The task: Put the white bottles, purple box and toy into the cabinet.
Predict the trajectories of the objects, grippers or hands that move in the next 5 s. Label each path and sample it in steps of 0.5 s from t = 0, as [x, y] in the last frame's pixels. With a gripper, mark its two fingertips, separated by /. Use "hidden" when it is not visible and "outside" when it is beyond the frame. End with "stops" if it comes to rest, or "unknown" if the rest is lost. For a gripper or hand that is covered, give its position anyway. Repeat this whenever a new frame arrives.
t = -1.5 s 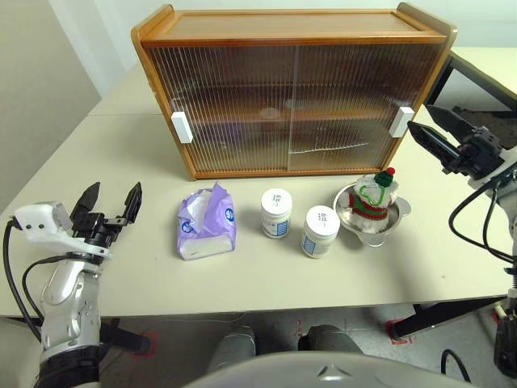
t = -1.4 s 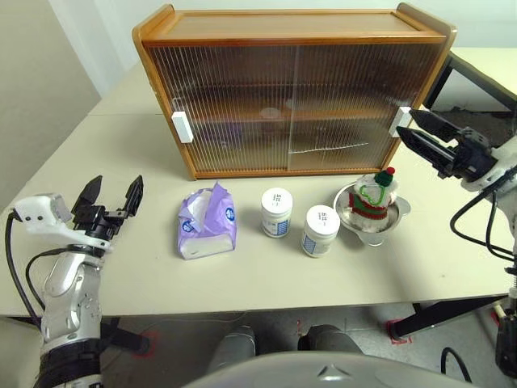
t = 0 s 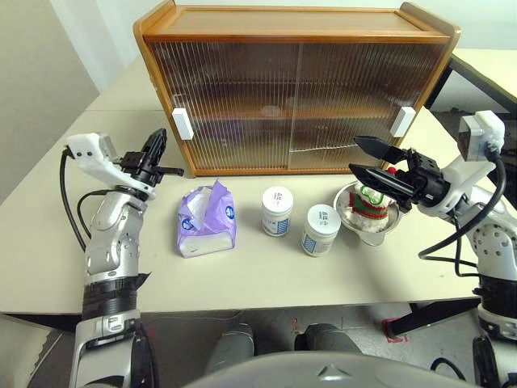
ribbed glass sliding door: [237, 106] [237, 106] [235, 106] [234, 106] [238, 105] [257, 105] [292, 104] [310, 103] [329, 103] [335, 103] [335, 103]
left gripper: [161, 129]/[165, 129] [172, 125]/[176, 126] [170, 127]/[174, 128] [164, 128]/[168, 128] [174, 122]/[178, 123] [191, 120]/[195, 122] [226, 120]/[230, 121] [245, 117]/[249, 119] [264, 117]/[268, 119] [263, 111]/[269, 113] [215, 121]/[238, 130]

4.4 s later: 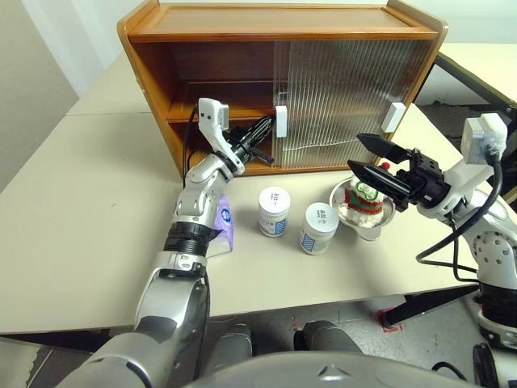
purple tissue pack: [203, 224] [202, 224] [204, 223] [205, 222] [207, 222] [206, 223] [208, 209] [223, 143] [233, 115] [237, 100] [240, 95]
left gripper: [271, 116]/[275, 117] [226, 108]/[246, 116] [179, 167]/[211, 182] [169, 209]/[200, 227] [183, 221]/[212, 237] [187, 227]/[198, 233] [189, 208]/[195, 210] [201, 138]/[207, 141] [211, 111]/[217, 113] [216, 98]/[222, 100] [210, 87]/[230, 92]
right gripper: [347, 162]/[356, 135] [345, 159]/[353, 133] [340, 159]/[346, 133] [337, 159]/[342, 133] [336, 158]/[341, 133] [335, 158]/[341, 131] [334, 157]/[339, 130] [330, 157]/[337, 131] stops

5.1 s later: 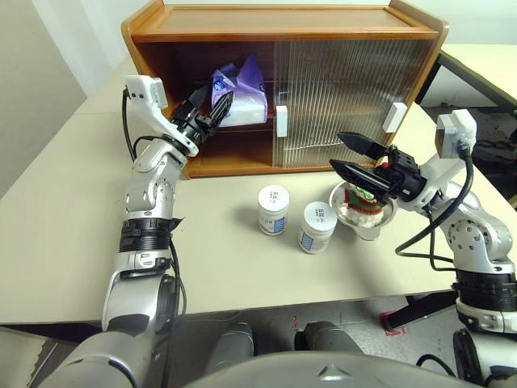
ribbed glass sliding door: [337, 102] [336, 102] [336, 102] [335, 101] [333, 101] [330, 100] [329, 99] [327, 99] [325, 98] [320, 97] [319, 97]
purple tissue pack: [240, 95] [240, 95] [238, 92] [236, 88] [234, 82] [233, 80] [230, 80] [228, 80] [226, 80] stops
white bottle with blue label: [317, 228] [317, 228] [317, 227] [317, 227] [316, 226] [314, 226] [313, 226] [312, 226] [311, 225] stops
left gripper: [208, 86]/[233, 91] [205, 88]/[236, 98] [220, 99]/[240, 108] [235, 105]/[241, 108] [235, 95]/[239, 96] [236, 80]/[240, 81] [235, 122]/[243, 133] [234, 165]/[247, 186] [235, 198]/[253, 227] [250, 196]/[268, 225] [258, 199]/[275, 226]

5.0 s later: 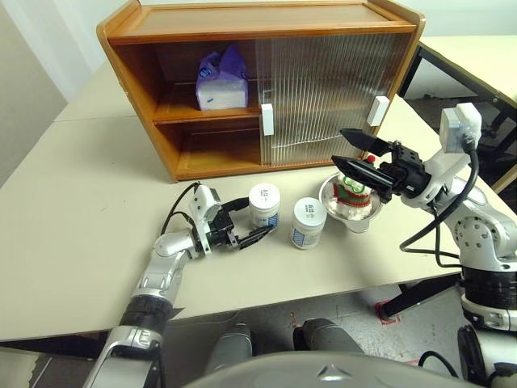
white bottle with blue label: [264, 208] [256, 197] [228, 151] [227, 145] [231, 143] [235, 140] [237, 139] [237, 139] [239, 138] [240, 138] [246, 137]
left gripper: [258, 199]/[275, 226] [250, 194]/[267, 214] [221, 154]/[244, 162] [219, 147]/[242, 154] [223, 145]/[245, 152] [224, 142]/[249, 148] [221, 140]/[251, 145] [217, 140]/[241, 143] [216, 142]/[226, 144] [221, 141]/[226, 142] [229, 141]/[234, 141]

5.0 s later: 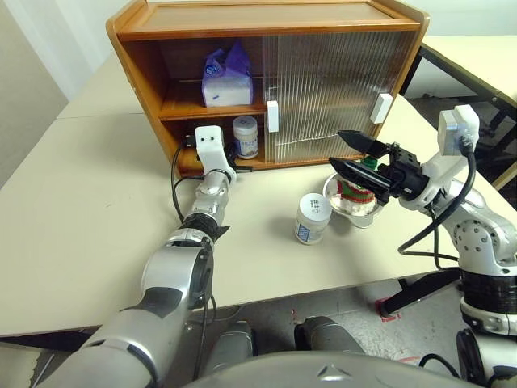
ribbed glass sliding door: [325, 95] [324, 95] [324, 95] [326, 94] [323, 93] [320, 93] [315, 92] [312, 92] [312, 92] [317, 92] [319, 92]
purple tissue pack: [227, 78] [226, 78] [226, 78] [228, 77] [225, 76] [222, 77] [218, 78] [215, 78] [214, 78] [219, 77] [222, 76]
white bottle with blue label: [246, 137] [252, 137] [256, 136] [260, 135] [258, 135] [255, 135] [252, 135] [250, 136] [250, 135] [254, 134] [255, 134]
white bottle with blue label: [313, 219] [312, 219] [312, 218] [313, 218] [312, 218] [310, 218] [307, 217] [305, 216] [291, 204] [246, 172] [226, 150]
left gripper: [229, 141]/[234, 141] [226, 142]/[237, 147] [219, 145]/[240, 156] [236, 169]/[257, 189] [273, 196]/[284, 227] [293, 202]/[299, 237] [303, 202]/[312, 237] [305, 205]/[313, 237] [291, 199]/[301, 221] [242, 170]/[261, 183] [219, 149]/[241, 156]

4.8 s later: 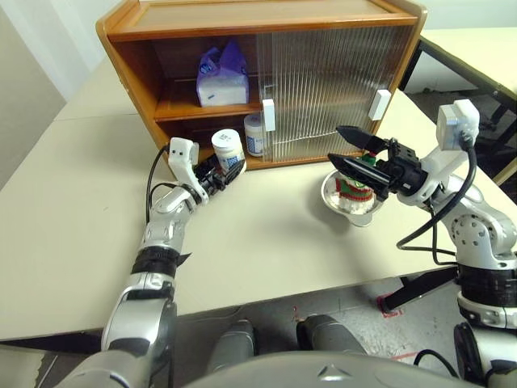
ribbed glass sliding door: [321, 92] [317, 92] [304, 91] [305, 90] [306, 90] [312, 90] [332, 92] [333, 92] [324, 92] [309, 92] [283, 95]
purple tissue pack: [222, 76] [221, 77] [207, 80] [207, 79] [208, 78] [215, 77] [234, 73] [236, 74] [229, 76] [219, 78] [219, 78]
white bottle with blue label: [256, 134] [254, 135] [244, 136] [245, 135] [246, 135] [251, 134] [267, 132] [268, 132] [262, 133] hidden hidden
white bottle with blue label: [229, 153] [221, 145] [220, 140] [213, 138] [206, 137] [205, 135] [220, 133] [222, 133] [216, 135] [208, 137] [208, 137]
left gripper: [223, 152]/[245, 160] [212, 145]/[235, 150] [211, 141]/[233, 145] [203, 140]/[227, 145] [195, 140]/[220, 144] [187, 138]/[215, 141] [210, 146]/[240, 153] [285, 140]/[295, 143] [288, 124]/[292, 126] [267, 109]/[271, 109] [239, 109]/[244, 109]
right gripper: [327, 154]/[336, 127] [330, 158]/[338, 131] [338, 160]/[351, 133] [338, 158]/[349, 132] [337, 157]/[347, 130] [332, 155]/[341, 129] [327, 155]/[336, 128] [326, 154]/[335, 128] [328, 154]/[338, 128] stops

